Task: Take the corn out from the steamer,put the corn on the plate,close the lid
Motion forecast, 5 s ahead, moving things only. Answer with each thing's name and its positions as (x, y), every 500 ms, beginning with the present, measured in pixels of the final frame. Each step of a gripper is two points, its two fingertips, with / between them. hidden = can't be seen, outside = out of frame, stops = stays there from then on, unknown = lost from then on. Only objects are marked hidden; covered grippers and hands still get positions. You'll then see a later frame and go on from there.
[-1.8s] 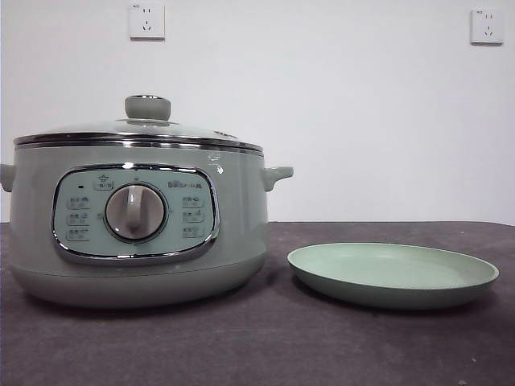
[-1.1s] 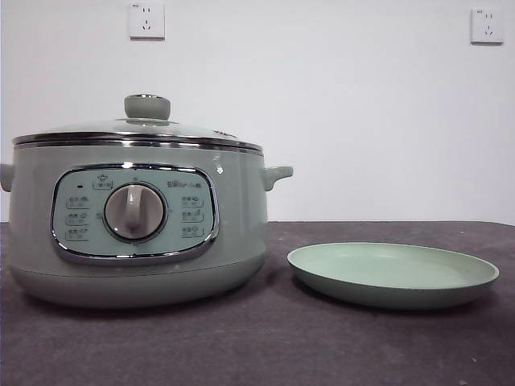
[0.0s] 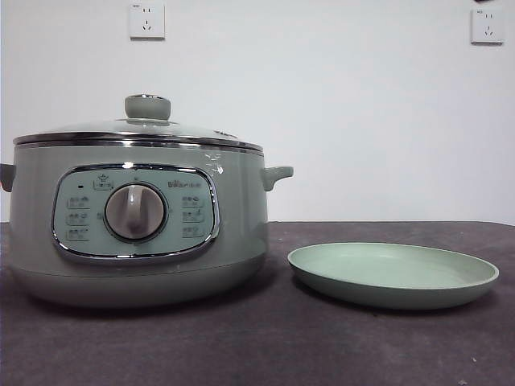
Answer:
glass steamer lid with knob: (138, 129) (138, 129) (138, 129) (138, 129) (138, 129) (138, 129) (77, 25) hidden hidden hidden hidden
left gripper: outside outside (44, 52)/(77, 20) (104, 81)/(147, 51) (128, 113)/(177, 98) (135, 118)/(173, 113) outside outside outside outside outside
right gripper: outside outside (455, 0)/(466, 35) (455, 0)/(466, 35) (455, 0)/(467, 36) (450, 0)/(463, 34) (306, 14)/(345, 68) (188, 57)/(243, 99) (128, 140)/(183, 150) (129, 214)/(169, 217) (141, 197)/(168, 196)

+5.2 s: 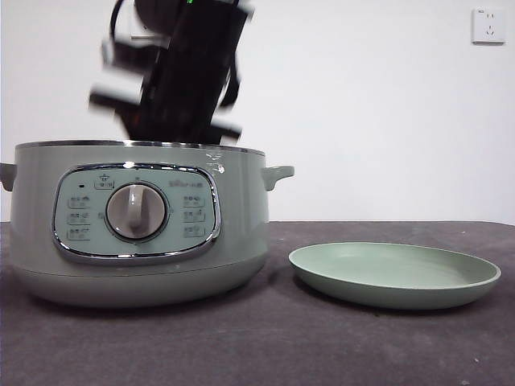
glass steamer lid with knob: hidden (5, 5) (54, 21) (61, 27) (63, 23) (67, 21) (76, 22) (109, 72) (133, 118) (139, 127) (141, 129)
yellow corn cob: hidden (246, 59) (354, 61) (390, 136) (393, 230) (385, 253) (389, 265) stops
left gripper: outside outside outside outside outside outside outside (98, 49)/(139, 48) (129, 102)/(169, 99) (135, 116)/(174, 112) (123, 103)/(164, 96)
right gripper: (145, 191)/(167, 189) (222, 75)/(249, 64) (328, 82)/(353, 71) (364, 159)/(388, 147) (369, 251)/(394, 239) (360, 271)/(390, 259) (357, 248)/(395, 242) (368, 148)/(407, 146) (403, 100)/(442, 101) (424, 104)/(464, 104) (422, 103)/(459, 103)

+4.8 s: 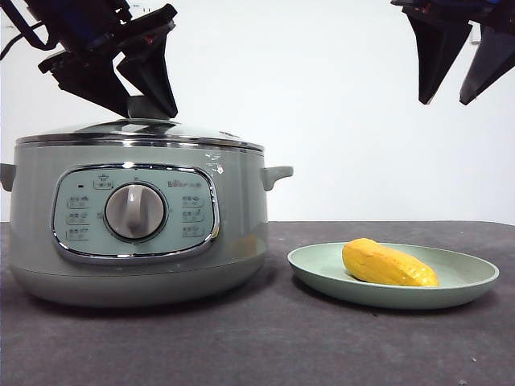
left gripper: (136, 119)/(175, 115) (108, 83)/(151, 72) (46, 71)/(85, 72) (8, 83)/(28, 88) (0, 92)/(7, 95) outside outside outside outside outside outside
right gripper: (424, 104)/(464, 104) (419, 102)/(453, 103) (450, 93)/(483, 94) outside outside outside outside outside outside outside outside

